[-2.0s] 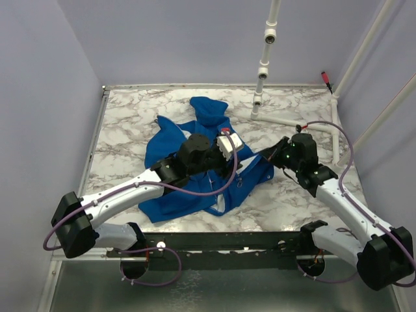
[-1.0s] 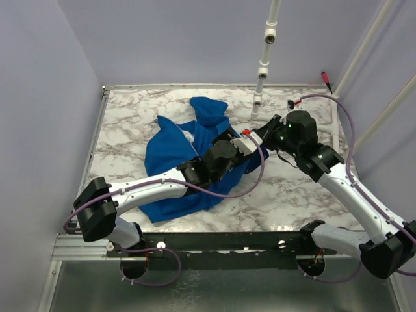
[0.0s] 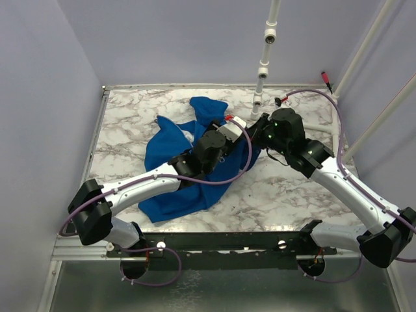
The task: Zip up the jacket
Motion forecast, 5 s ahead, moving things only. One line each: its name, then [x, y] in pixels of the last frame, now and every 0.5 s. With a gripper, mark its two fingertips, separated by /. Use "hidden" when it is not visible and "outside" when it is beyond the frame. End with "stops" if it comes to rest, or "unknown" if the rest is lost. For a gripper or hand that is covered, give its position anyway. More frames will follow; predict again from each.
robot's left gripper: [217, 126]/[229, 135] [216, 130]/[223, 136] [220, 136]/[221, 137] [223, 140]/[223, 140] [219, 140]/[221, 142] [212, 138]/[214, 140] [221, 147]/[221, 147] [232, 151]/[232, 151] [227, 149]/[227, 149] stops
robot's right gripper: [243, 132]/[243, 133] [240, 130]/[240, 130] [238, 130]/[238, 130] [237, 129]/[238, 129] [241, 132]/[241, 132] [236, 135]/[236, 135] [237, 135]/[237, 135] [234, 143]/[241, 136] [240, 166]/[248, 142] [233, 150]/[239, 127] [230, 149]/[230, 136]

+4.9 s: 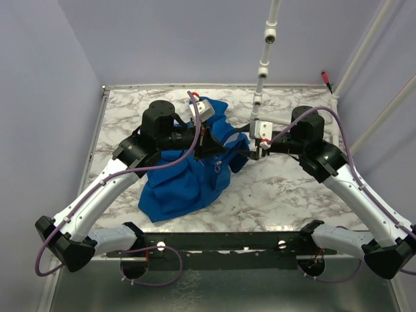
robot's left gripper: [227, 149]/[227, 149] [216, 136]/[223, 147] [188, 136]/[200, 153] [184, 149]/[198, 165] [187, 147]/[197, 162] [190, 153]/[195, 162] [189, 151]/[193, 159] [193, 153]/[194, 156] [196, 151]/[196, 151] [196, 153]/[196, 153] [204, 157]/[204, 157]
robot's right gripper: [232, 149]/[233, 131] [229, 139]/[229, 139] [210, 166]/[210, 166] [204, 166]/[204, 166] [202, 168]/[202, 168] [204, 168]/[204, 168] [206, 167]/[206, 167] [204, 168]/[204, 168] [208, 162]/[208, 162] [209, 159]/[209, 158] [215, 146]/[218, 142]

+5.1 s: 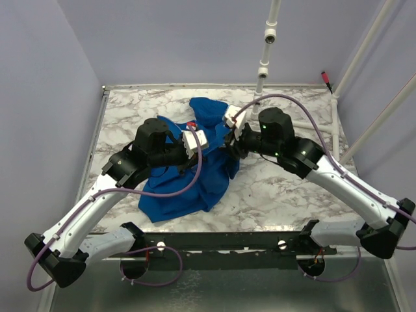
blue zip jacket: [190, 161] [191, 161] [190, 161] [191, 161] [192, 162] [193, 162] [195, 163] [198, 164] stops
robot's left gripper: [206, 159]/[206, 159] [211, 163]/[211, 163] [213, 156]/[213, 156] [213, 153]/[213, 153] [216, 153]/[216, 153] [212, 144]/[216, 155] [210, 145]/[215, 158] [198, 171]/[200, 193] [207, 177]/[211, 199] [209, 185]/[213, 206] [209, 189]/[210, 198]
robot's right gripper: [218, 147]/[223, 138] [212, 163]/[213, 133] [209, 179]/[205, 153] [209, 172]/[206, 155] [214, 160]/[214, 159] [214, 159]/[214, 159] [221, 168]/[221, 167] [233, 183]/[233, 182] [234, 172]/[235, 172] [235, 171]/[235, 171] [237, 169]/[237, 169]

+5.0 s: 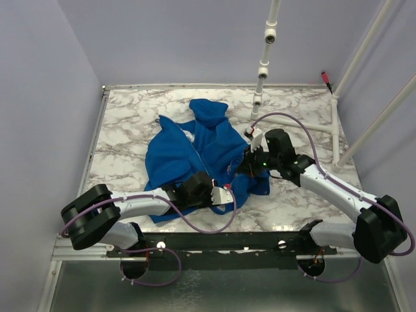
blue zip jacket: [200, 164] [200, 163] [200, 163] [200, 163] [200, 163] [199, 163] [208, 141] [212, 143] [213, 149] stops
robot's left gripper: [209, 189]/[210, 197] [202, 187]/[202, 190] [211, 183]/[215, 198] [210, 191]/[213, 204] [207, 196]/[207, 196] [203, 188]/[203, 188] [191, 107]/[191, 107] [213, 147]/[213, 147] [228, 193]/[216, 215] [230, 183]/[234, 206] [229, 183]/[233, 205]
robot's right gripper: [237, 169]/[237, 169] [235, 170]/[236, 169] [235, 169]/[235, 169] [238, 167]/[238, 166] [239, 165]/[240, 165] [236, 168]/[237, 168] [239, 107]/[240, 106] [240, 112]/[240, 112] [240, 131]/[241, 130] [242, 133]/[242, 133] [242, 133]/[243, 133]

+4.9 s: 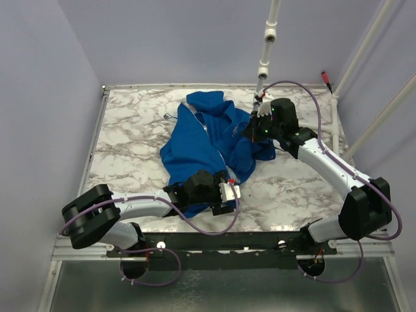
blue zip jacket: [213, 149] [212, 149] [212, 148] [212, 143] [208, 152] stops
robot's left gripper: [229, 183]/[233, 205] [232, 187]/[233, 197] [233, 178]/[233, 178] [199, 128]/[199, 128] [197, 144]/[197, 144] [199, 148]/[199, 148] [202, 150]/[202, 150] stops
robot's right gripper: [242, 133]/[242, 133] [243, 136]/[243, 136] [243, 140]/[244, 140] [237, 148]/[237, 147] [227, 154]/[227, 153] [225, 161]/[225, 161] [222, 157]/[222, 157] stops

